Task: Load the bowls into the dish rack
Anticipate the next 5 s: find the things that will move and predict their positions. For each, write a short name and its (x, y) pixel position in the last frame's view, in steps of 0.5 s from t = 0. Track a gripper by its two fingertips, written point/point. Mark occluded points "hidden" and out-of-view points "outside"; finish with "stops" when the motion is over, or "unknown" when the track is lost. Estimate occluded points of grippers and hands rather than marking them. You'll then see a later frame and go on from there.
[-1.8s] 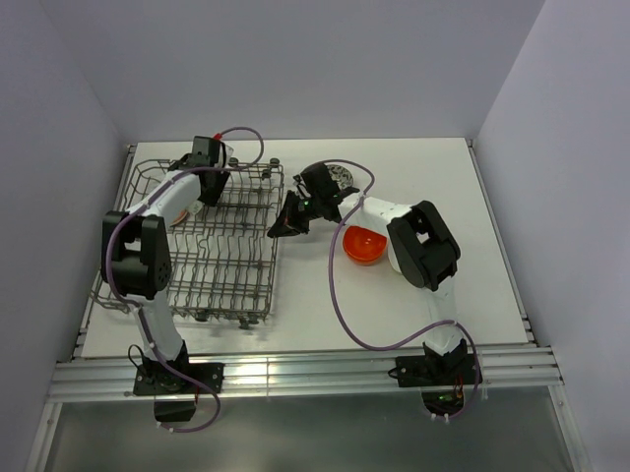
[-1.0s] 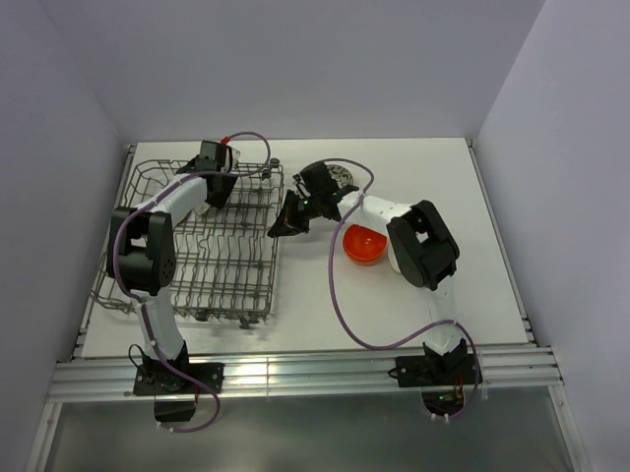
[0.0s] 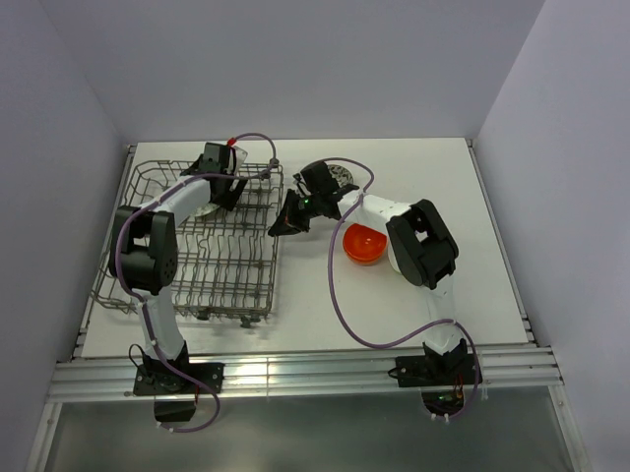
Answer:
robot's left gripper: (197, 189)/(225, 203) (202, 183)/(222, 193) (193, 186)/(213, 196) (193, 190)/(220, 204) (196, 190)/(224, 204) (200, 192)/(228, 206) (207, 193)/(235, 206) (201, 158)/(234, 165) (193, 167)/(225, 170) (198, 169)/(229, 170) (201, 171)/(230, 171)
robot's right gripper: (271, 234)/(271, 234) (271, 234)/(271, 234) (270, 233)/(270, 233) (271, 234)/(271, 234) (271, 234)/(271, 234) (271, 234)/(271, 234) (271, 233)/(271, 233) (269, 230)/(285, 237) (286, 216)/(306, 223) (346, 160)/(362, 168) (346, 177)/(362, 181)

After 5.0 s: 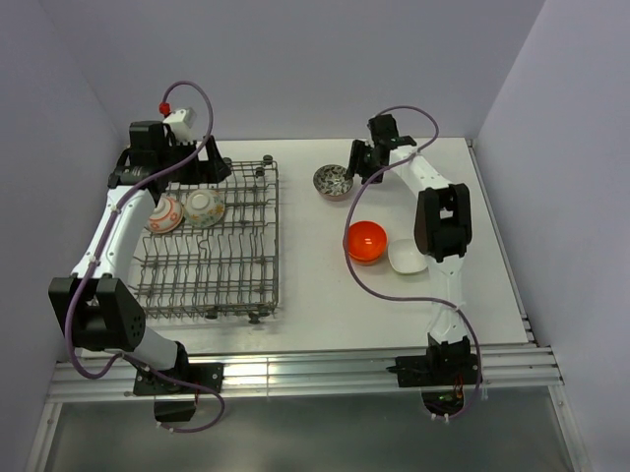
pink bowl with dark patterned interior: (334, 182) (334, 182) (333, 185) (315, 166) (290, 165) (278, 175) (273, 178) (264, 180) (250, 178) (222, 168) (217, 173)
robot's left gripper: (201, 171)/(230, 171) (198, 180)/(225, 176) (202, 185)/(229, 181) (219, 170)/(238, 165) (245, 173)/(266, 174) (253, 188)/(271, 183) (262, 197)/(274, 187) (263, 193)/(272, 186) (242, 191)/(251, 181) (209, 180)/(224, 172) (206, 185)/(222, 179)
robot's right gripper: (347, 178)/(362, 182) (347, 185)/(355, 188) (347, 192)/(347, 192) (334, 156)/(334, 156) (299, 174)/(299, 174) (289, 176)/(289, 176) (283, 180)/(283, 180) (280, 183)/(280, 183) (268, 184)/(283, 184) (276, 206)/(289, 209) (271, 243)/(282, 246)

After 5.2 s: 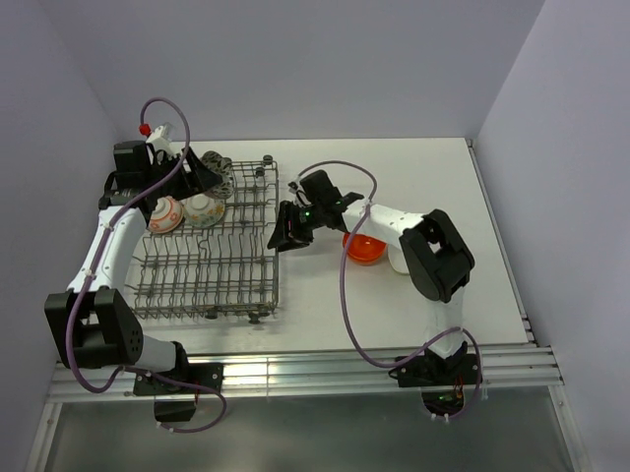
pink bowl with dark patterned interior: (216, 175) (221, 182) (230, 188) (232, 197) (238, 203) (244, 208) (247, 211) stops
robot's left gripper: (204, 185)/(221, 179) (207, 187)/(226, 190) (220, 178)/(233, 198) (232, 176)/(239, 198) (233, 179)/(239, 201) (239, 188)/(242, 210) (240, 189)/(243, 218) (241, 192)/(243, 222) (242, 194)/(242, 225) (238, 202)/(238, 232) (204, 157)/(224, 185)

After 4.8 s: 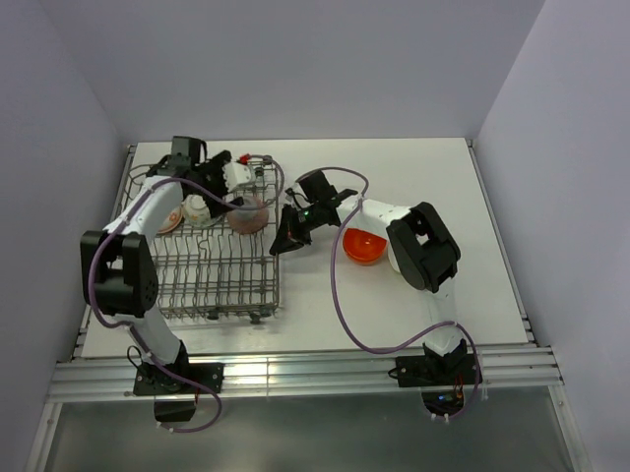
orange bowl: (364, 241) (364, 241) (364, 241) (364, 241) (364, 241) (362, 231) (355, 202) (297, 193) (272, 207) (267, 212) (261, 211)
robot's left gripper: (226, 178)/(235, 208) (171, 147)/(202, 163) (165, 171)/(194, 175) (163, 186)/(194, 190) (163, 195)/(195, 198) (165, 199)/(196, 202) (167, 188)/(197, 192) (201, 190)/(215, 188) (243, 201)/(256, 201) (254, 218)/(263, 212) (257, 219)/(262, 213)
robot's right gripper: (271, 254)/(272, 254) (267, 252)/(286, 258) (306, 225)/(327, 227) (369, 220)/(389, 215) (380, 239)/(393, 236) (386, 241)/(386, 241) (375, 202)/(375, 202) (316, 179)/(316, 179) (287, 198)/(287, 198) (283, 201)/(283, 201) (281, 202)/(281, 202)

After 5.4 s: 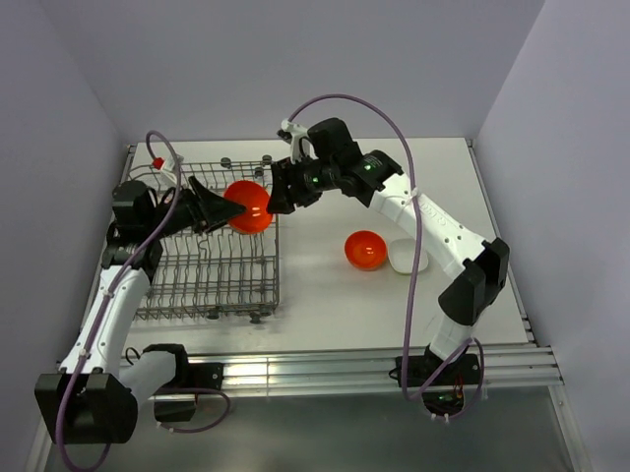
orange bowl: (248, 206) (203, 202) (170, 212) (148, 233) (144, 255) (149, 265) (153, 271) (159, 272) stops
robot's left gripper: (239, 214)/(245, 207) (189, 205)/(200, 195) (154, 222)/(176, 214) (132, 234)/(158, 231) (131, 258)/(158, 258) (132, 261)/(158, 265) (138, 266)/(162, 273) (140, 268)/(174, 279) (150, 265)/(184, 276) (146, 259)/(182, 269) (153, 218)/(191, 227)
robot's right gripper: (268, 209)/(284, 201) (278, 242)/(293, 239) (273, 254)/(284, 256) (275, 260)/(275, 260) (275, 260)/(275, 260) (275, 260)/(275, 260) (275, 260)/(275, 260) (275, 259)/(275, 259) (276, 259)/(276, 259) (274, 258)/(281, 259) (283, 253)/(305, 255)

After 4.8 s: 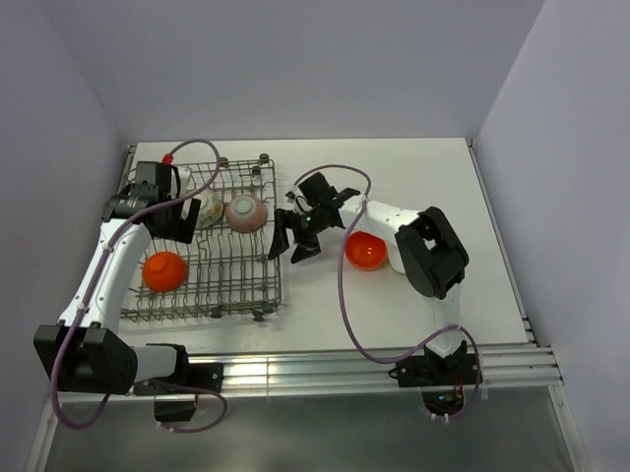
orange bowl: (365, 251) (365, 251) (364, 252) (362, 254) (351, 233) (322, 173) (293, 185) (275, 200) (270, 204) (245, 206) (218, 206)
robot's left gripper: (146, 228)/(184, 237) (173, 214)/(208, 224) (196, 213)/(225, 224) (202, 221)/(229, 230) (206, 220)/(234, 225) (225, 187)/(247, 190) (246, 187)/(262, 186) (258, 208)/(271, 205) (261, 211)/(269, 208) (234, 214)/(245, 208) (196, 215)/(213, 212)
robot's right gripper: (270, 257)/(292, 261) (315, 224)/(337, 219) (365, 234)/(381, 220) (373, 252)/(379, 247) (365, 240)/(365, 240) (338, 164)/(338, 164) (296, 187)/(296, 187) (285, 196)/(285, 196) (280, 201)/(280, 201) (269, 209)/(282, 203) (277, 234)/(291, 233)

